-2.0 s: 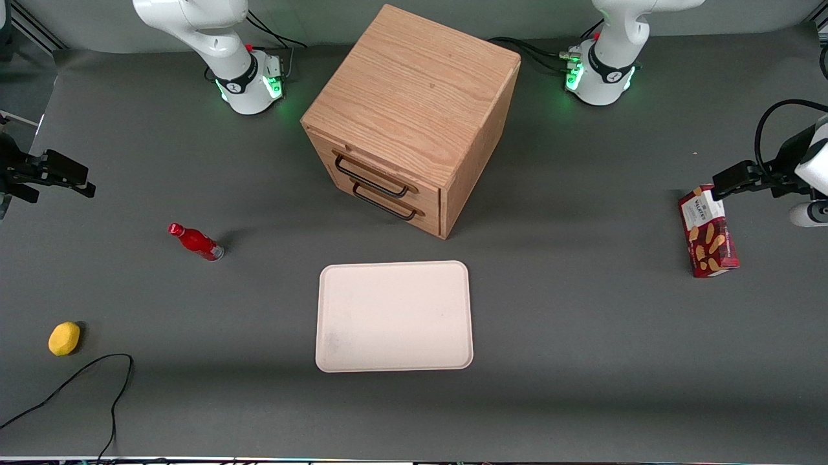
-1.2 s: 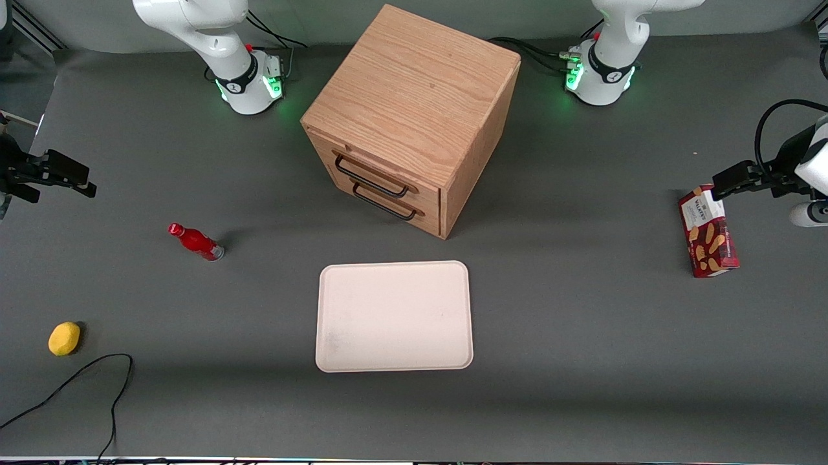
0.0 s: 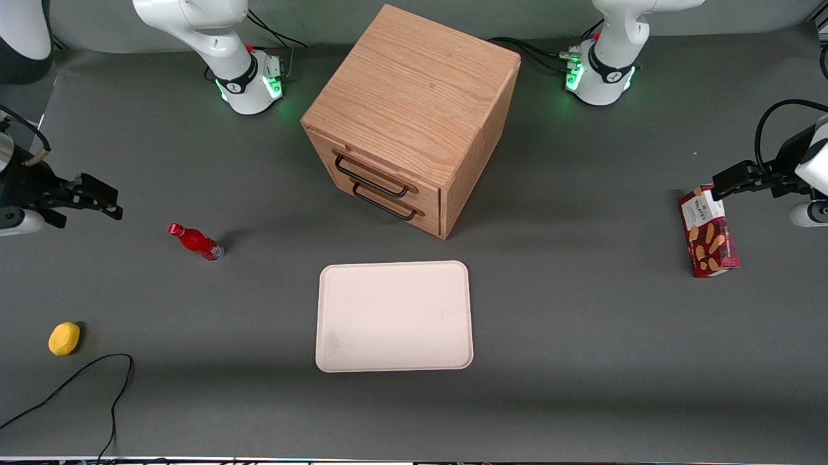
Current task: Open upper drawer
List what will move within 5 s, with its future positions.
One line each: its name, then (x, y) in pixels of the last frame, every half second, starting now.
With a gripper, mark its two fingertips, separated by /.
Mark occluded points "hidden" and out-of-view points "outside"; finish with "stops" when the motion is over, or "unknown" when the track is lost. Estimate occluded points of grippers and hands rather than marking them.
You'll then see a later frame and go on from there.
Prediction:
gripper: (67, 223)/(119, 216) (106, 240)/(157, 229) (187, 236)/(236, 214) (280, 217)/(322, 187) (312, 202)/(348, 169) (319, 200)/(348, 163) (326, 195)/(353, 157) (329, 198)/(354, 161) (339, 205)/(363, 169) (342, 211)/(365, 177) (345, 215)/(368, 182)

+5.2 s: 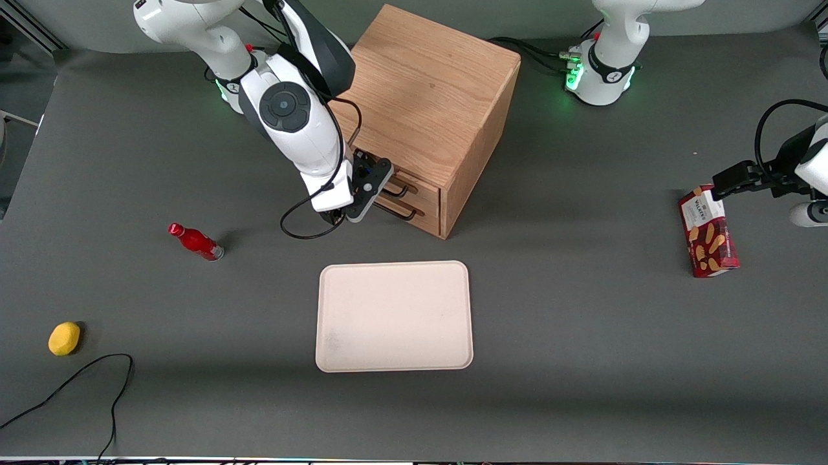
wooden upper drawer with black handle: (401, 127) (399, 130) (396, 135) (391, 142) (385, 154) (379, 161) (374, 169) (369, 177) (364, 185) (361, 190) (358, 194)
gripper: (345, 217)/(368, 183) (346, 217)/(368, 184) (337, 226)/(359, 192) (335, 233)/(358, 199) (329, 247)/(353, 214) (319, 260)/(345, 226) (316, 265)/(343, 233) (305, 276)/(333, 244) (297, 281)/(327, 249) (294, 285)/(323, 253) (288, 293)/(318, 261)

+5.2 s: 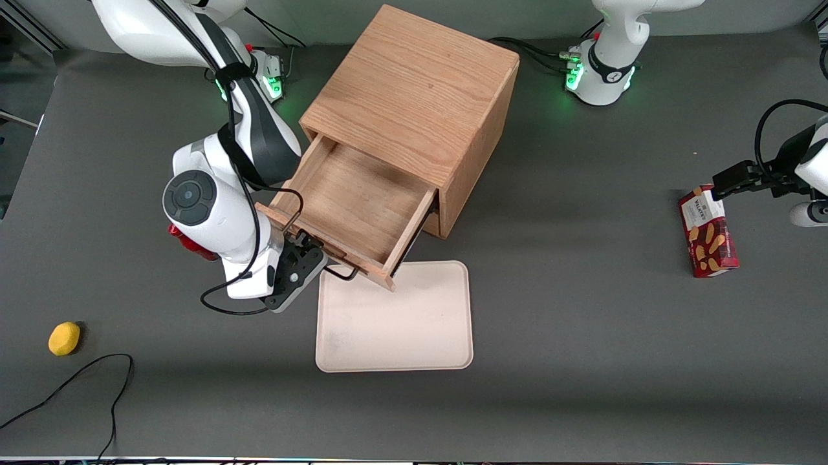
wooden upper drawer with black handle: (357, 195) (353, 202) (348, 209) (345, 214) stops
gripper: (287, 295)/(317, 262) (279, 304)/(310, 271) (278, 305)/(309, 272) (268, 309)/(300, 277) (265, 308)/(297, 276) (260, 310)/(293, 277) stops

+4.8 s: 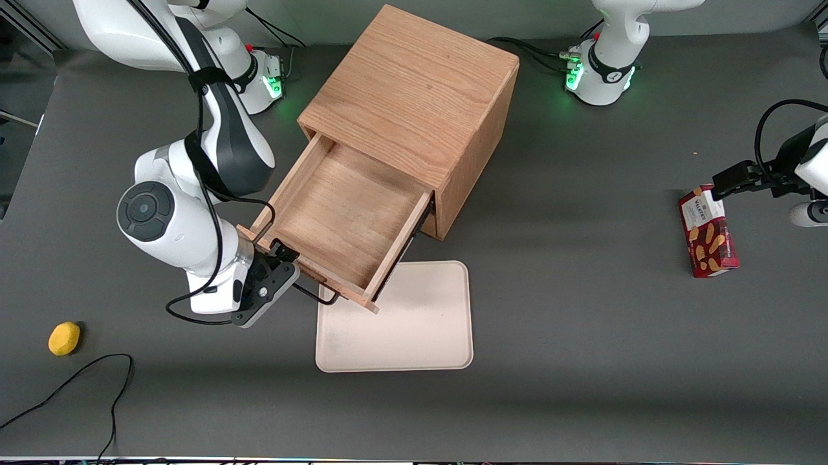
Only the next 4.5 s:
gripper: (261, 304)/(293, 271) (242, 304)/(278, 269) (200, 277)/(243, 242) (122, 241)/(179, 214) (35, 208)/(97, 194) (9, 180)/(66, 173) (34, 183)/(84, 186) (45, 200)/(94, 202) (39, 196)/(90, 199) (38, 197)/(93, 194)

